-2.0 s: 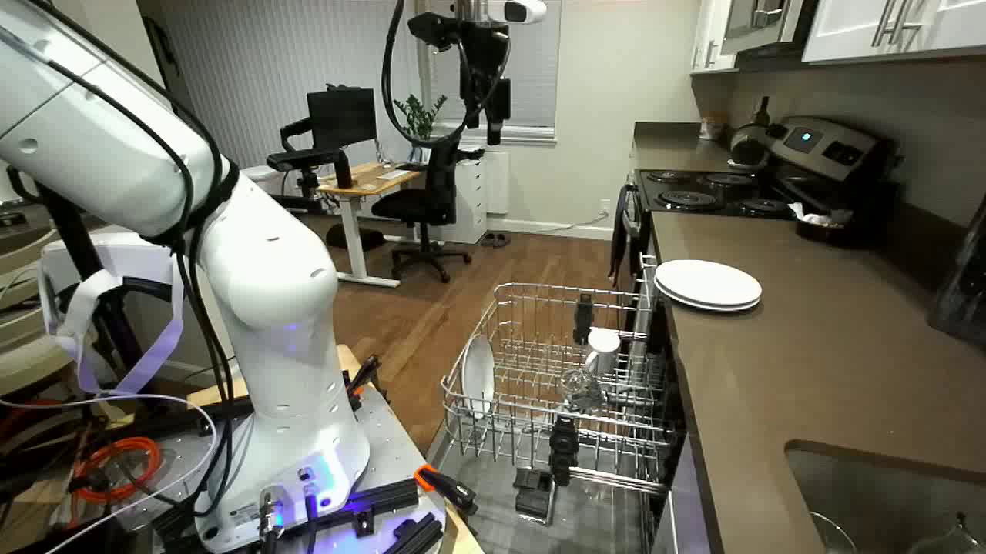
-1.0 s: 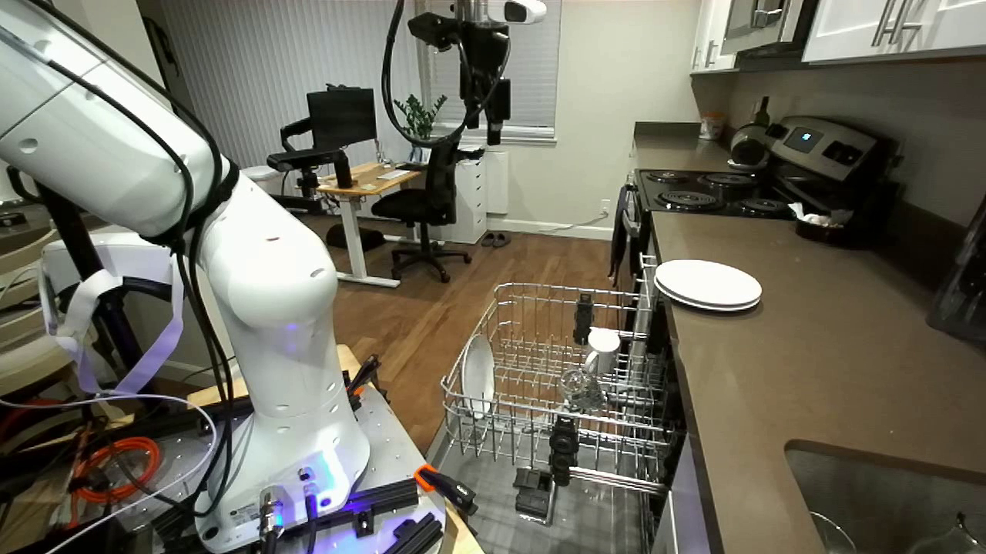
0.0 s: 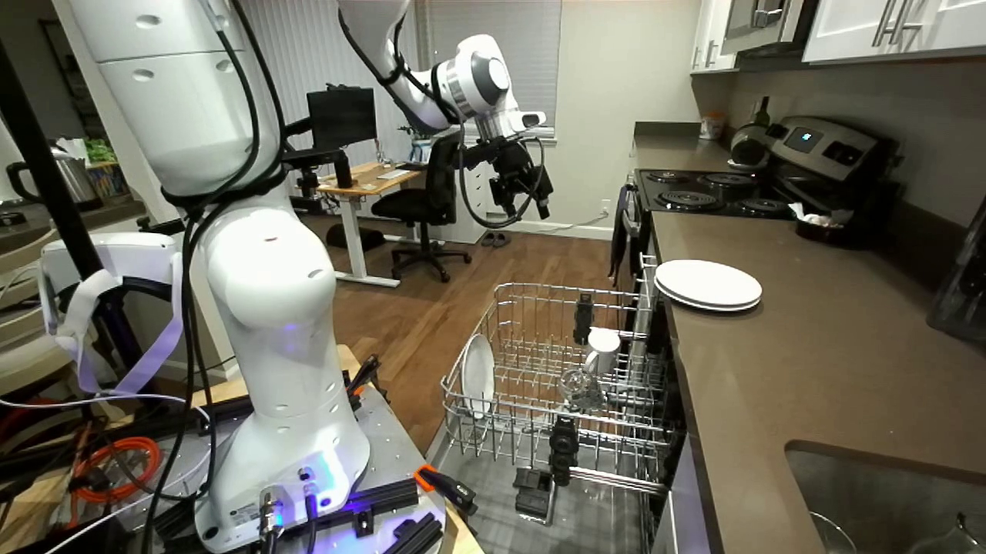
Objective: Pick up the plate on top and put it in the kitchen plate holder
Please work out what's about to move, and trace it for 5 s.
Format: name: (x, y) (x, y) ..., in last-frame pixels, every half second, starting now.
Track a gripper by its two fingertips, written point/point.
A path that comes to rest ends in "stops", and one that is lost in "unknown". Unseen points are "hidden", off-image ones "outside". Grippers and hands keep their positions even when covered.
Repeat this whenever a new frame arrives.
gripper: (545, 218)/(517, 222) (595, 211)/(568, 229) (600, 220)/(575, 237) (590, 260)/(565, 277) (624, 258)/(605, 282) (628, 235)/(617, 265) (649, 231)/(640, 264) (672, 234)/(660, 268) (674, 242)/(663, 269) (679, 242)/(665, 269) (681, 250)/(667, 270)

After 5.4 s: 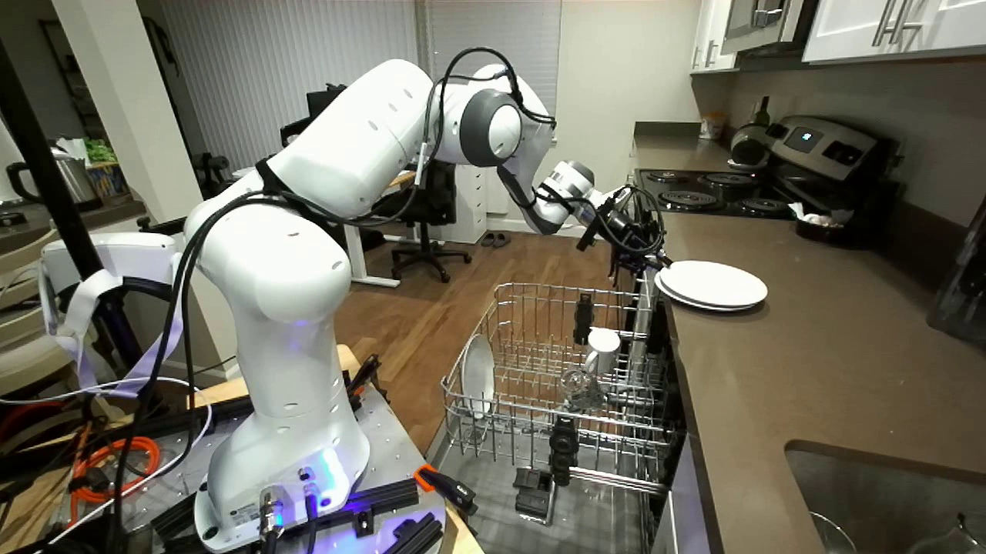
gripper: (672, 264)/(667, 271) (668, 265)/(666, 268) (667, 263)/(665, 266) (671, 266)/(668, 269) (666, 263)/(664, 265) (656, 259)/(654, 261) (653, 260)/(650, 263) (657, 256)/(643, 270) (663, 243)/(641, 269) (665, 250)/(653, 267) (660, 260)/(658, 262)

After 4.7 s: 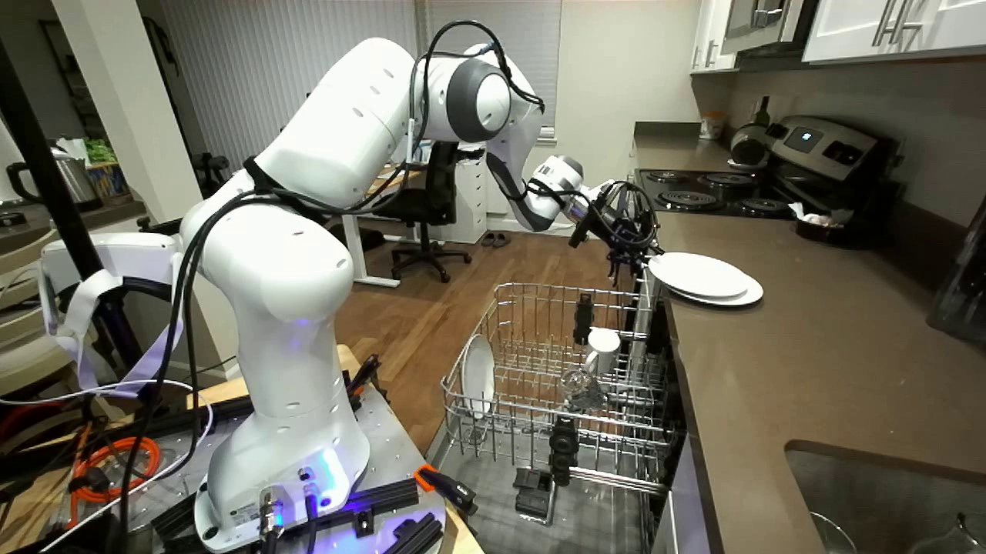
white plate: (698, 274) (701, 274) (695, 272) (689, 270) (683, 268) (657, 265) (612, 273) (597, 285) (593, 297) (590, 310) (592, 313)
gripper: (664, 253)/(655, 265) (660, 261)/(658, 263) (655, 259)/(654, 261) (648, 258)/(647, 260) (645, 256)/(644, 258) (621, 256)/(621, 258) (579, 262)/(578, 264) (543, 268)/(542, 270) (543, 269)/(542, 271) (565, 279)/(564, 280) (570, 285)/(568, 286)

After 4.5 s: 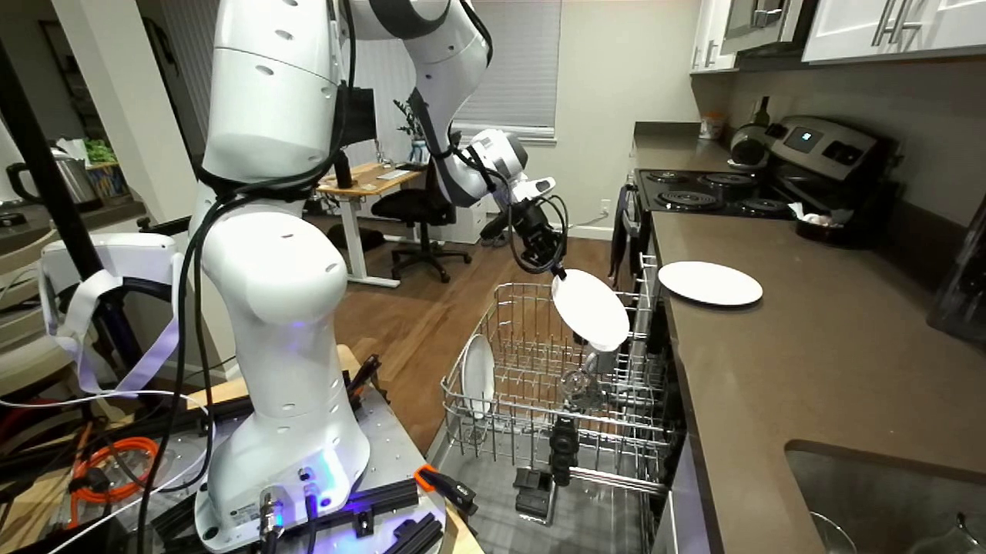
white plate: (590, 309) (592, 313) (593, 317) (578, 319) (555, 319) (526, 315) (513, 312) (514, 317) (513, 325) (506, 334) (499, 339)
gripper: (564, 278)/(563, 279) (570, 285)/(568, 286) (570, 286)/(568, 286) (561, 289)/(559, 290) (531, 289)/(529, 289) (507, 279)/(505, 279) (503, 277)/(501, 277) (508, 282)/(506, 282) (506, 289)/(504, 289) (502, 297)/(500, 296) (497, 302)/(494, 301)

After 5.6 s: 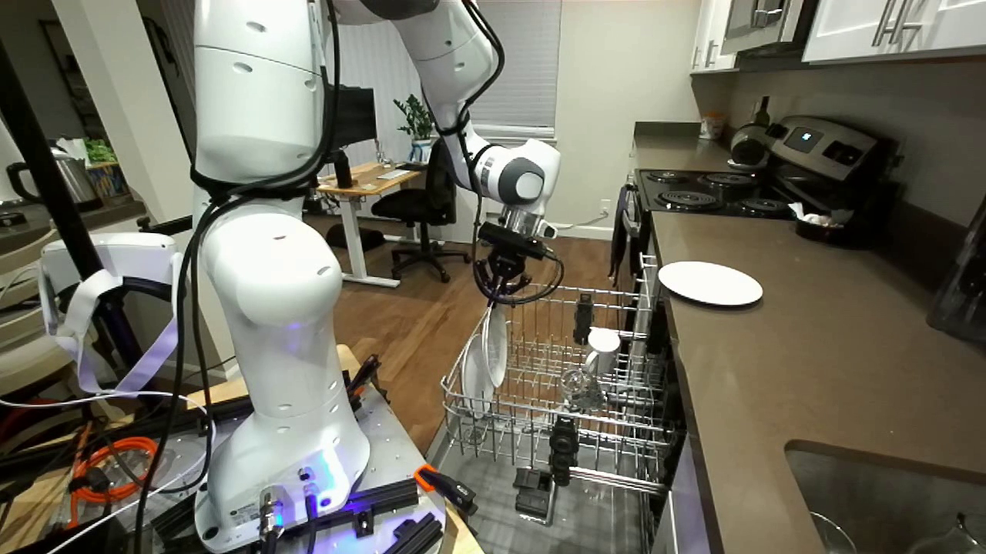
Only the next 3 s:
white plate: (495, 345) (492, 343) (490, 349) (489, 358) (489, 370) (490, 380) (491, 383)
gripper: (492, 308)/(490, 307) (490, 307)/(488, 306) (489, 311)/(487, 310) (485, 323)/(483, 322) (488, 331)/(487, 330) (487, 348)/(485, 347) (488, 350)/(473, 343)

